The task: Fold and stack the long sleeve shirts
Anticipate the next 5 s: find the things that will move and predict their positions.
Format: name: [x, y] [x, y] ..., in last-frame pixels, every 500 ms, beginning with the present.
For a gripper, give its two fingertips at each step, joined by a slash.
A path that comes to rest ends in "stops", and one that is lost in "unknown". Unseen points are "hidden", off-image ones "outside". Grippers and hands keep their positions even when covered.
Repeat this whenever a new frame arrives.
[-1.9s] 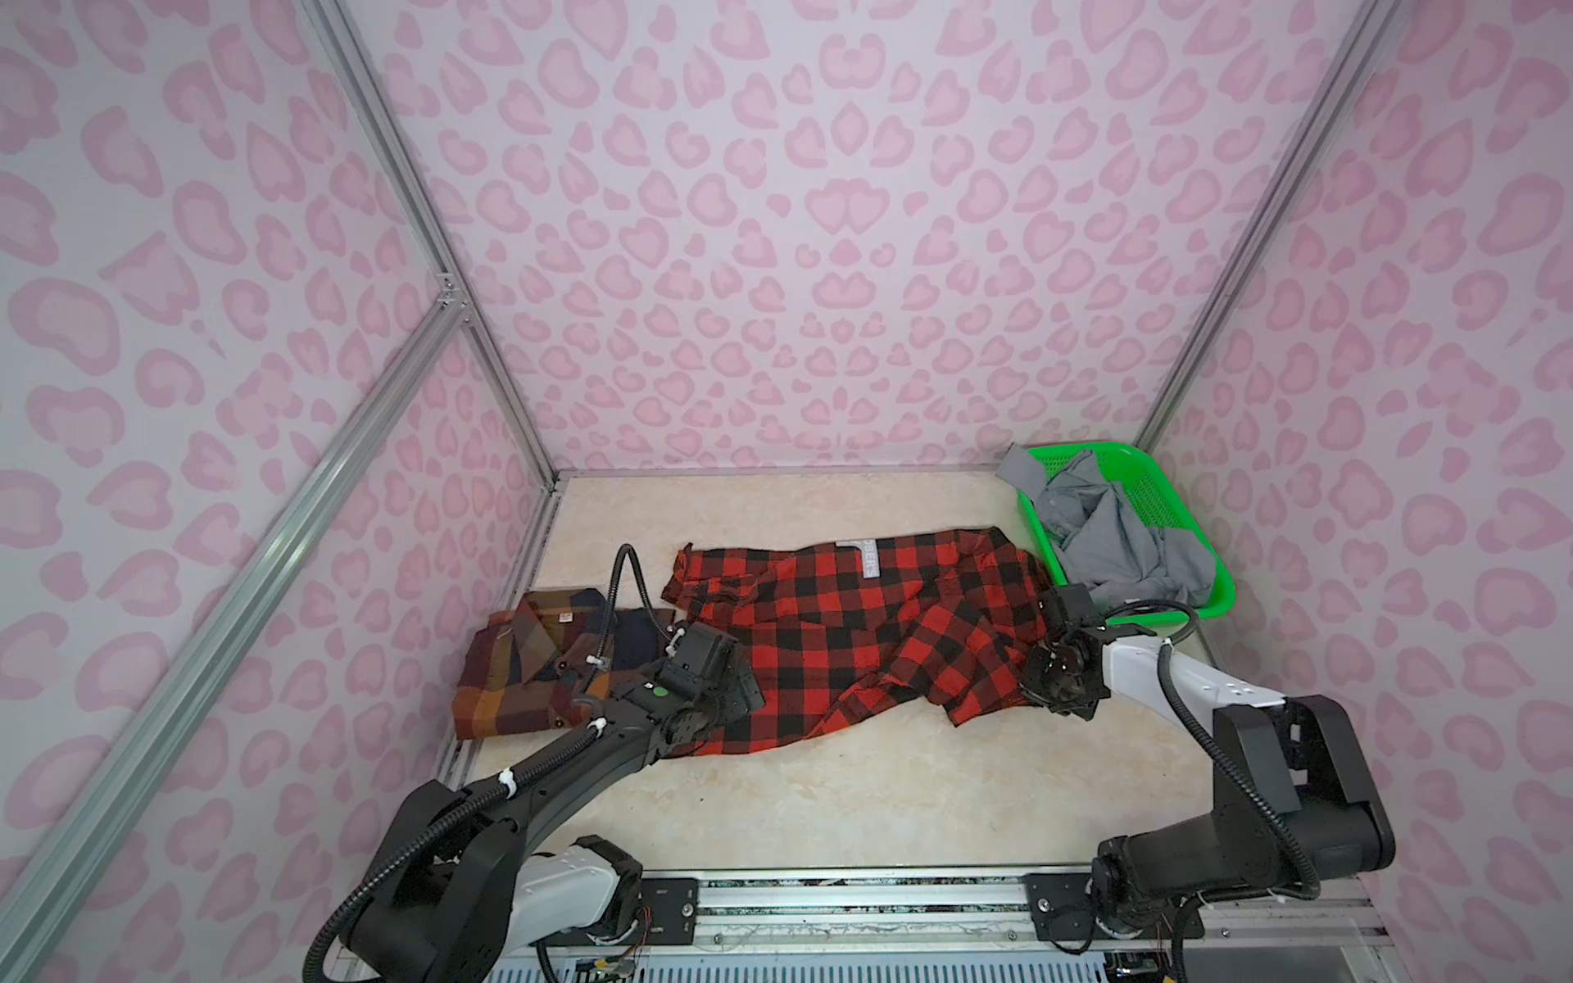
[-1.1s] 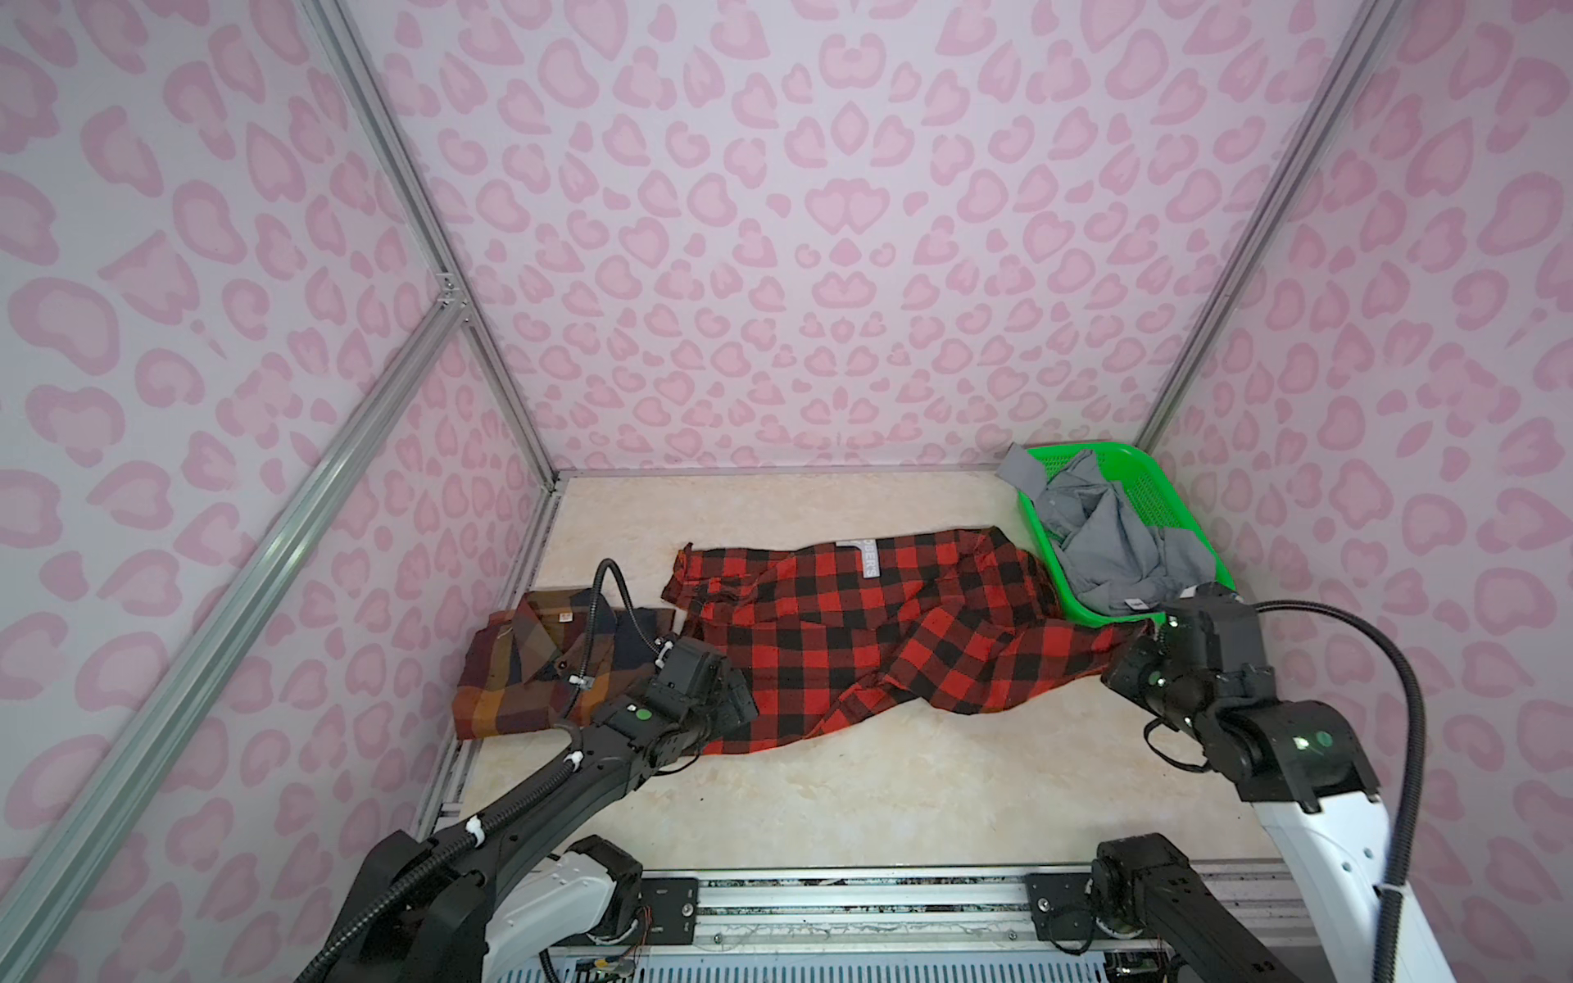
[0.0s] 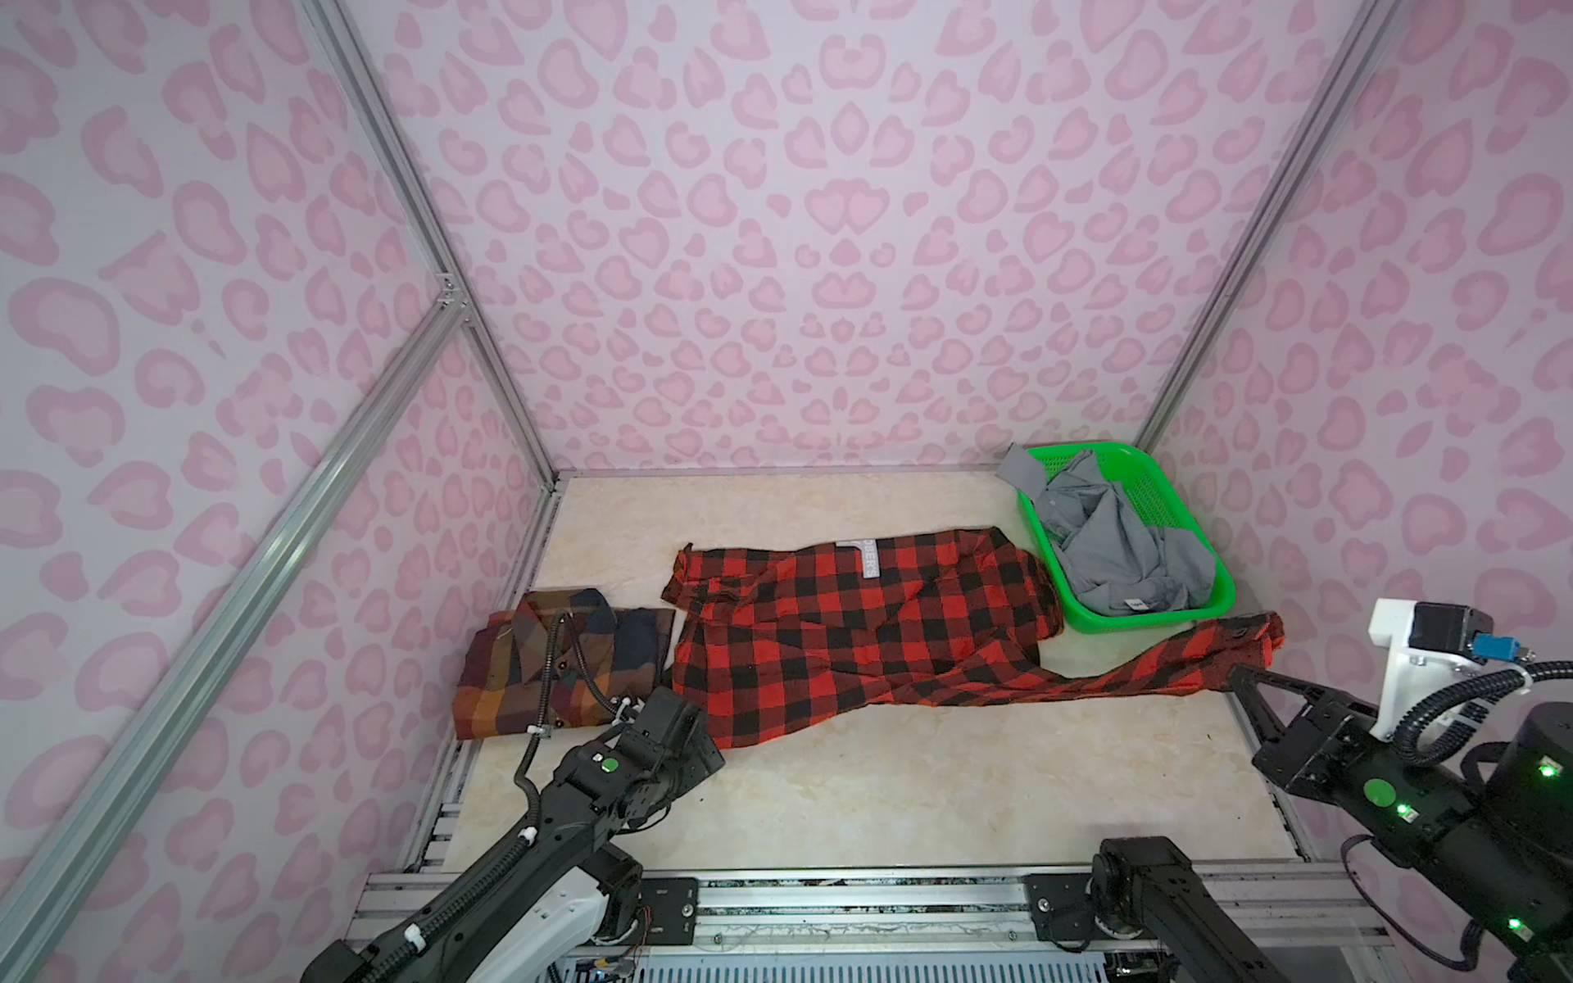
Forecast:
robot's left gripper: [654, 790]/[709, 750] [671, 770]/[709, 742] [691, 734]/[692, 734] [676, 721]/[677, 720] [665, 725]/[666, 724] [661, 691]/[663, 690] [680, 663]/[682, 662] [660, 651]/[690, 637] [642, 648]/[685, 626] [628, 675]/[673, 651] [620, 673]/[665, 649]
robot's right gripper: [1232, 663]/[1233, 663] [1211, 672]/[1211, 672] [1208, 673]/[1209, 673] [1236, 654]/[1236, 655] [1218, 608]/[1219, 608] [1153, 513]/[1153, 513] [1120, 454]/[1121, 454] [1097, 426]/[1097, 426] [1054, 431]/[1054, 431] [1007, 401]/[1008, 401] [954, 402]/[955, 402]

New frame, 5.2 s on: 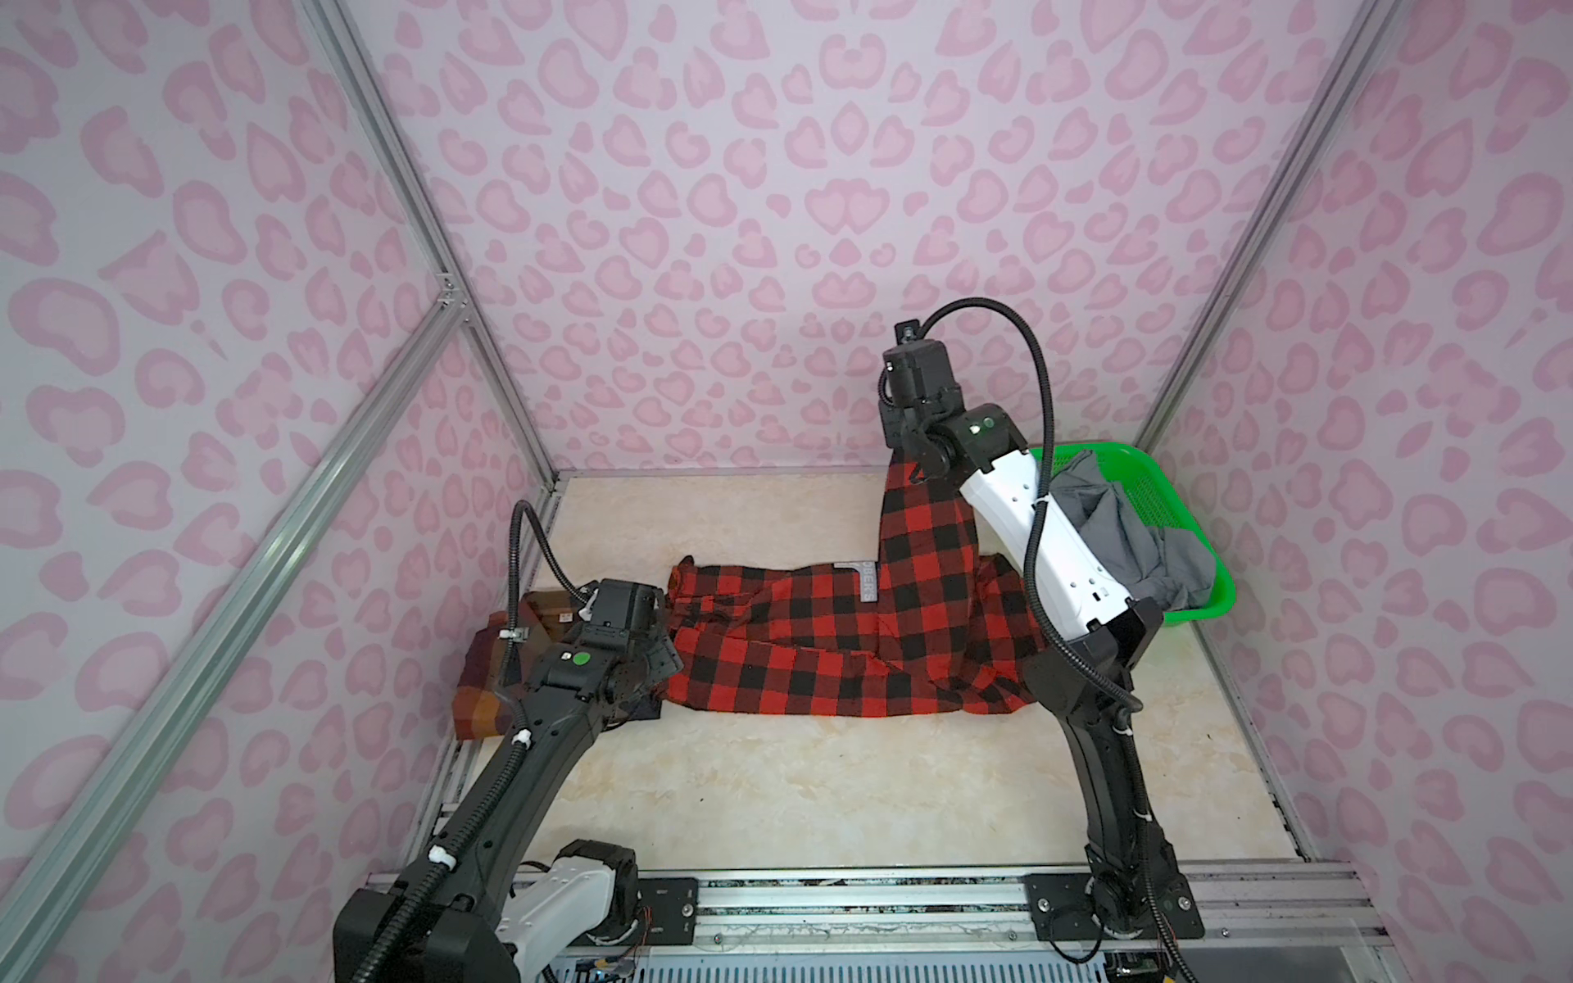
robot's left gripper: [618, 675]/[663, 650] [620, 669]/[665, 644] [626, 666]/[670, 641] [624, 646]/[670, 623] [611, 643]/[658, 618] [627, 641]/[672, 617] [635, 644]/[678, 621] [646, 654]/[689, 633] [662, 653]/[705, 633] [665, 663]/[709, 642] [726, 690]/[771, 674]
robot's right gripper: [918, 398]/[918, 398] [941, 472]/[942, 472] [947, 580]/[947, 580] [855, 617]/[856, 617] [806, 599]/[806, 599] [923, 505]/[923, 505] [979, 421]/[980, 421] [938, 516]/[938, 516] [916, 611]/[916, 612] [831, 660]/[847, 672] [894, 590]/[927, 610]

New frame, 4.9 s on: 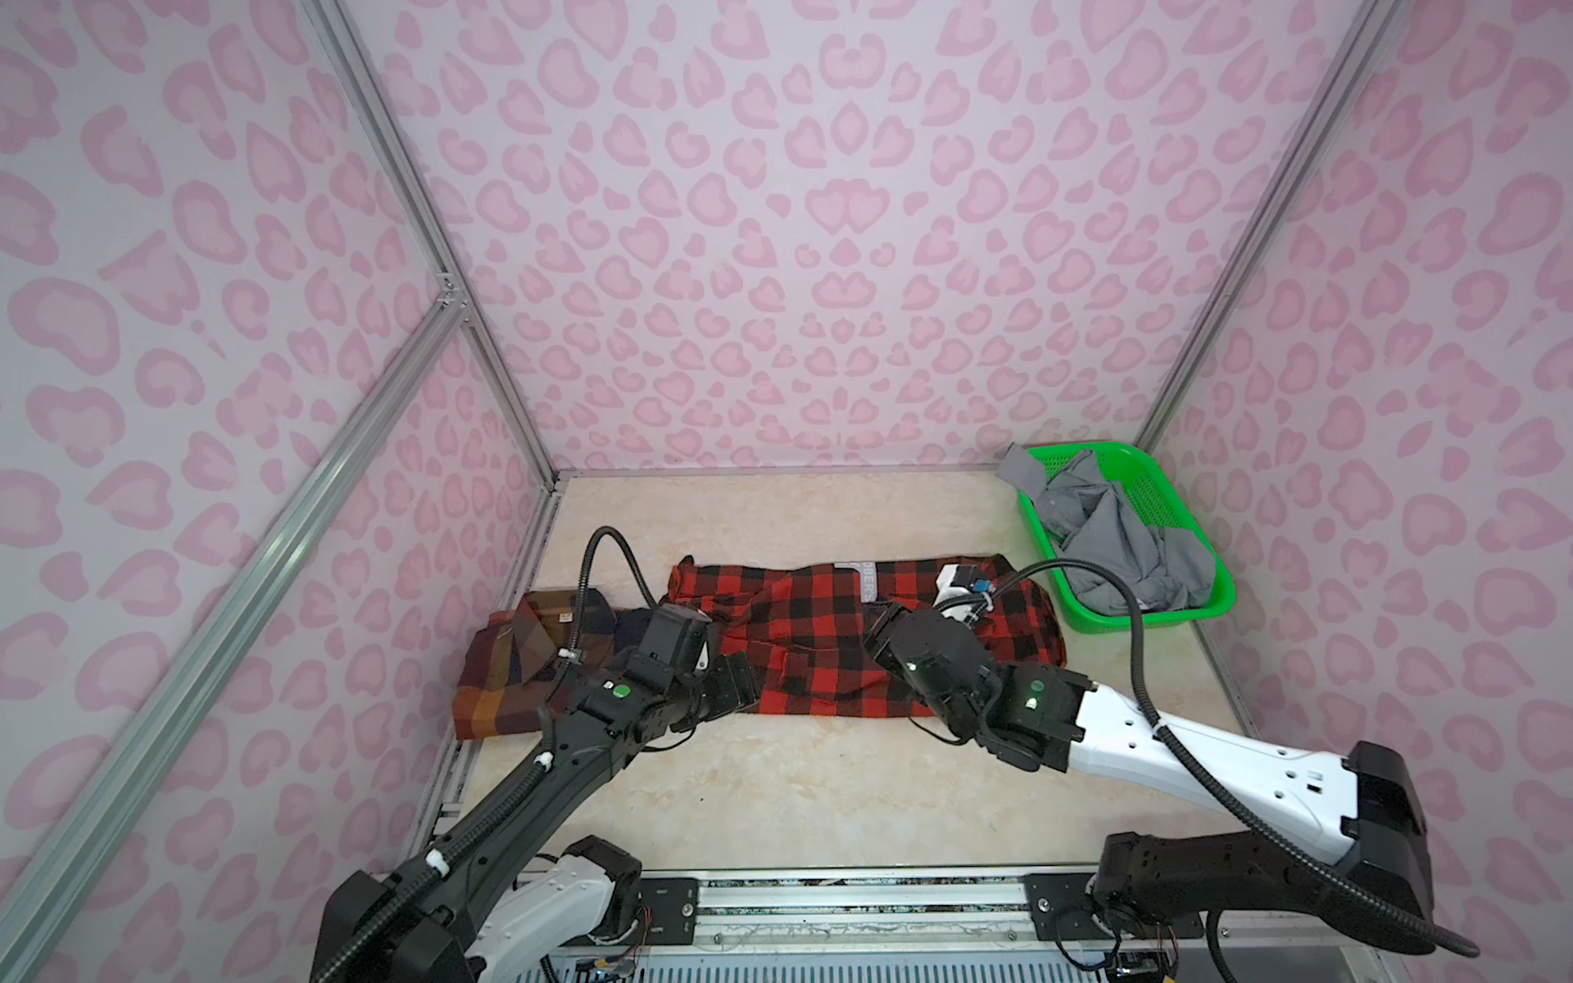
robot's left gripper: [717, 696]/[761, 678] [770, 675]/[811, 672] [783, 667]/[810, 669] [807, 619]/[809, 619] [855, 491]/[856, 492] [816, 532]/[817, 534] [798, 539]/[799, 540] [794, 573]/[795, 575] [755, 596]/[757, 596] [703, 583]/[743, 591] [636, 598]/[688, 590]
robot's right gripper: [869, 605]/[900, 626] [962, 593]/[1000, 604] [978, 610]/[1019, 615] [978, 619]/[1019, 625] [978, 651]/[1014, 662] [994, 656]/[1025, 670] [946, 692]/[969, 698] [974, 663]/[993, 674] [999, 650]/[1018, 666] [993, 645]/[1015, 660] [936, 642]/[961, 653]

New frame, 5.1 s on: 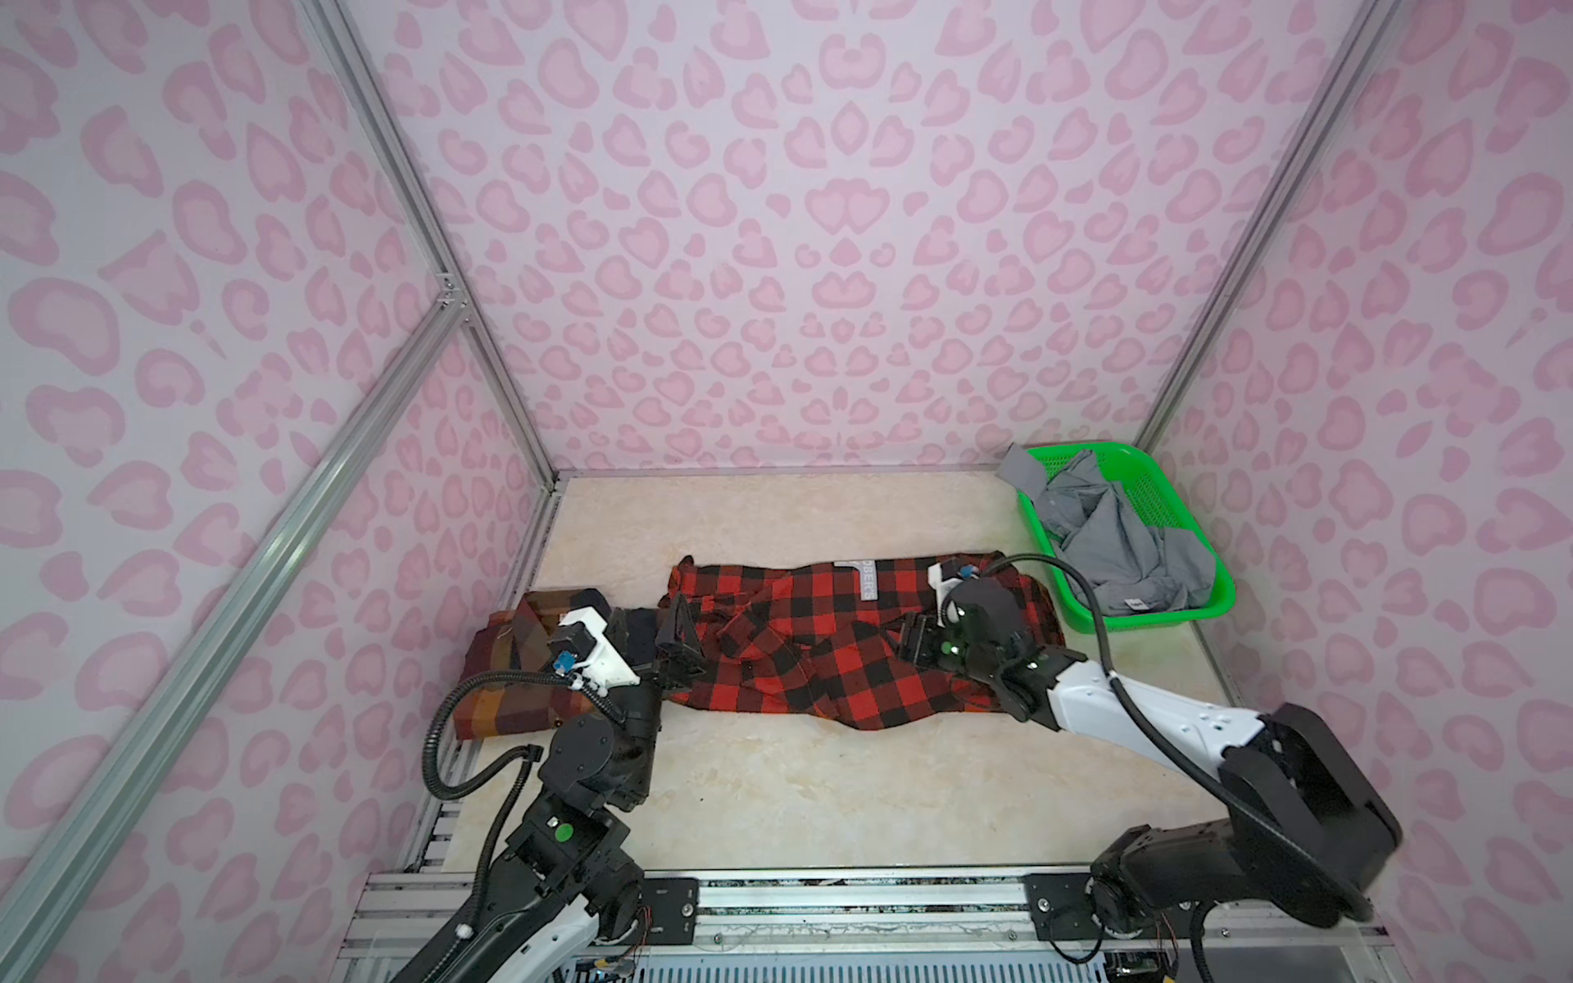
robot's left gripper: [624, 607]/[682, 595] [592, 647]/[665, 633] [585, 656]/[659, 642] [580, 658]/[654, 643] [578, 659]/[652, 644] [579, 659]/[654, 645] [578, 661]/[653, 646] [642, 656]/[712, 659] [721, 663]/[784, 677] [754, 681]/[791, 692] [765, 681]/[774, 684]
robot's right gripper: [881, 629]/[908, 635] [787, 645]/[811, 640] [784, 663]/[785, 663] [813, 575]/[814, 575] [740, 619]/[741, 618] [712, 691]/[732, 676] [694, 734]/[716, 713] [732, 686]/[766, 659] [913, 598]/[953, 593] [961, 607]/[1001, 607] [918, 668]/[959, 663]

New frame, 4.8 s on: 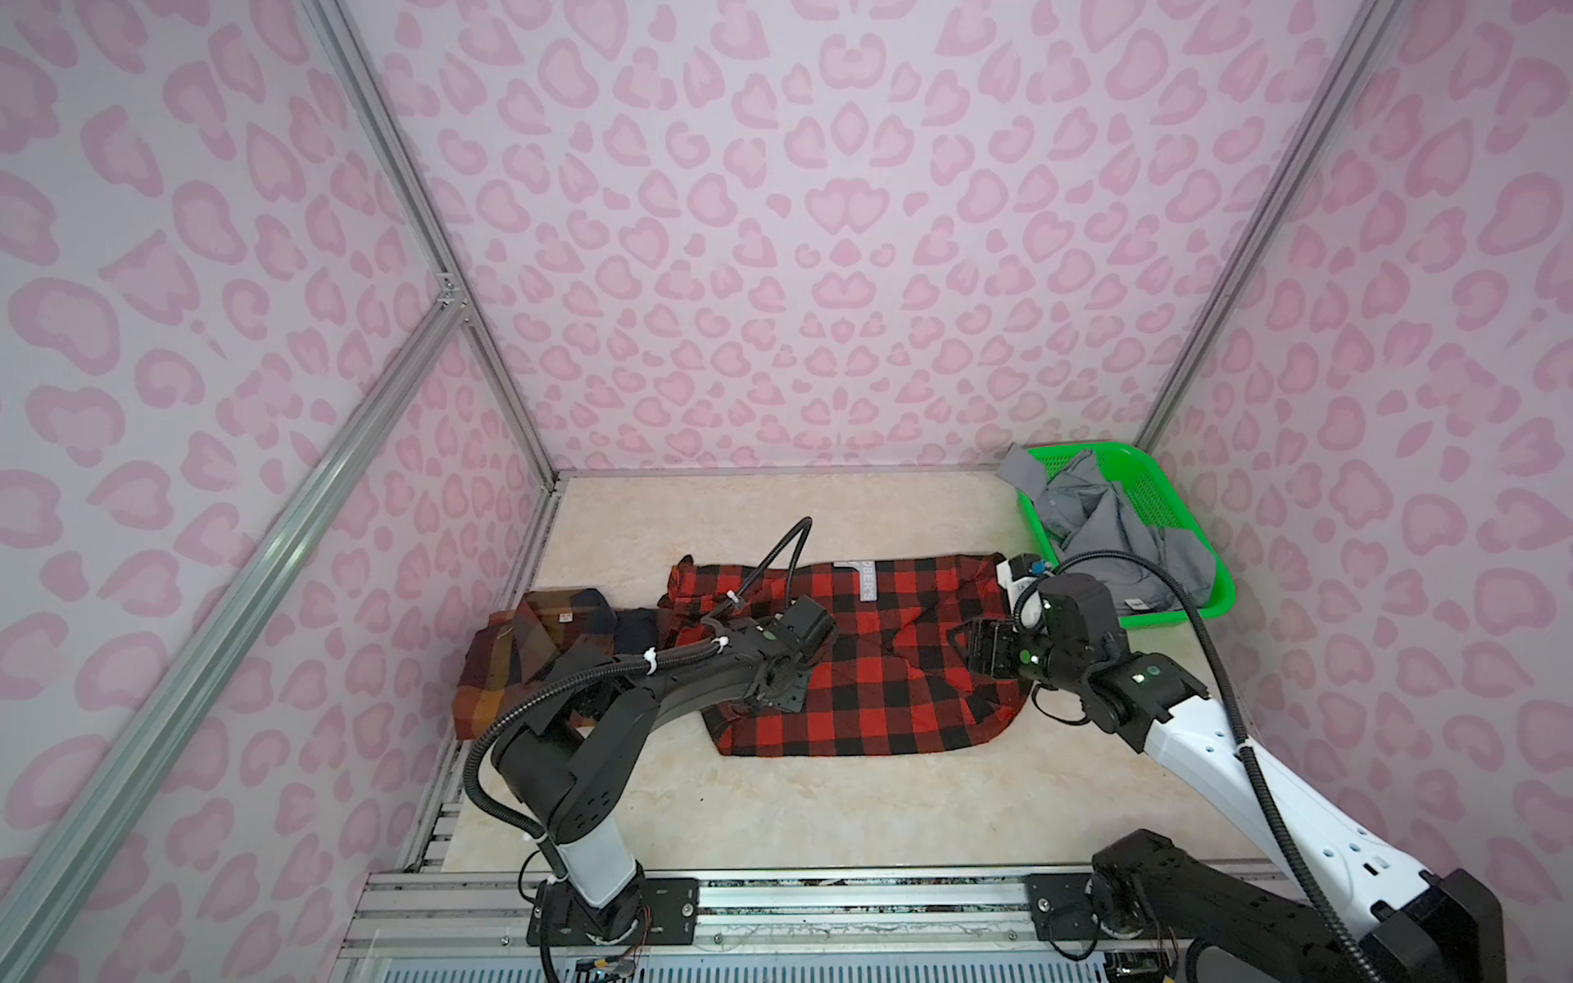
red and black plaid shirt: [860, 654] [860, 654] [863, 654] [861, 644] [863, 630] stops
robot's left gripper: [761, 682]/[782, 689] [766, 673]/[767, 673] [764, 631]/[765, 631] [764, 578]/[765, 578] [763, 527]/[764, 527] [746, 545]/[747, 546] [726, 575]/[727, 575] [733, 568]/[733, 568] [727, 588]/[727, 588] [713, 616]/[714, 616] [675, 627]/[710, 617]
robot's right gripper: [947, 634]/[987, 635] [909, 688]/[950, 681] [910, 696]/[938, 690] [927, 676]/[928, 675] [963, 635]/[963, 635] [963, 622]/[974, 623] [966, 665]/[993, 666] [988, 684]/[993, 684] [999, 641]/[1000, 641] [1010, 657]/[1011, 657] [1000, 639]/[1012, 641]

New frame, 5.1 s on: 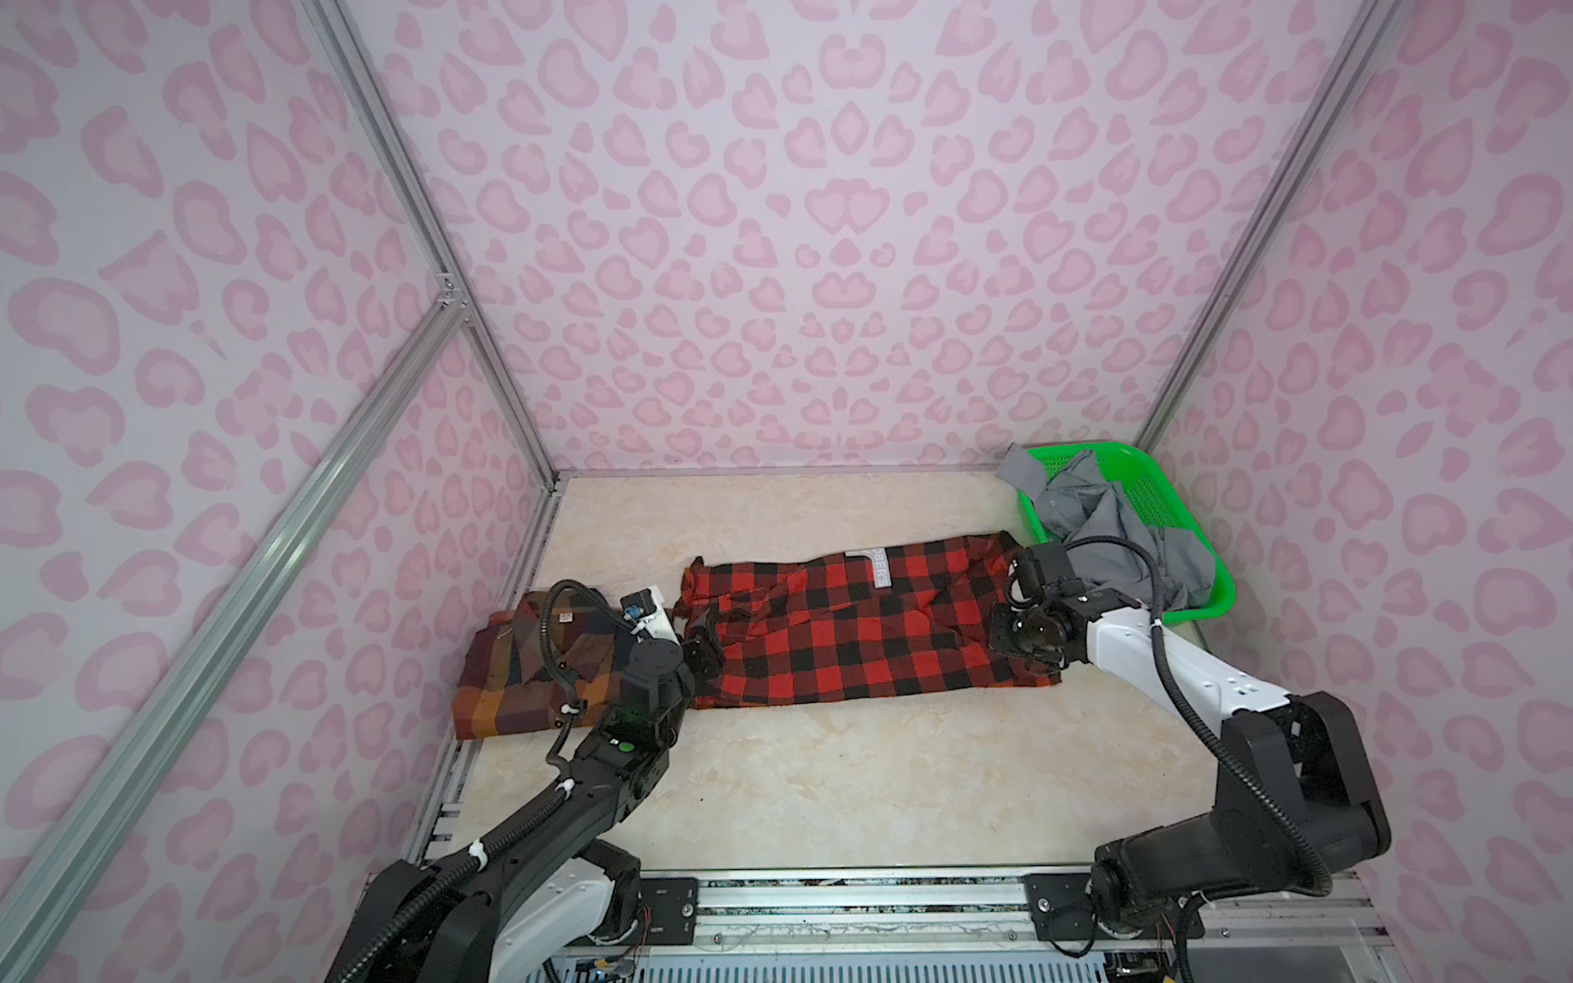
red and black plaid shirt: [868, 624] [868, 624] [868, 632] [888, 703] [887, 710] [892, 712] [903, 717] [904, 718] [919, 728] [916, 725] [900, 708]
robot's left gripper: [675, 624]/[711, 614] [695, 644]/[733, 632] [692, 687]/[730, 671] [659, 705]/[704, 683] [684, 611]/[732, 597] [696, 621]/[739, 611] [690, 627]/[731, 614] [690, 629]/[731, 615] [679, 629]/[719, 612] [671, 629]/[711, 607] [712, 650]/[754, 631]
robot's right gripper: [989, 636]/[1005, 639] [922, 629]/[939, 630] [918, 657]/[935, 658] [925, 731]/[945, 730] [950, 656]/[973, 661] [954, 670]/[974, 678] [944, 664]/[966, 669] [841, 650]/[857, 650] [862, 671]/[881, 670] [956, 668]/[985, 671] [963, 704]/[991, 707]

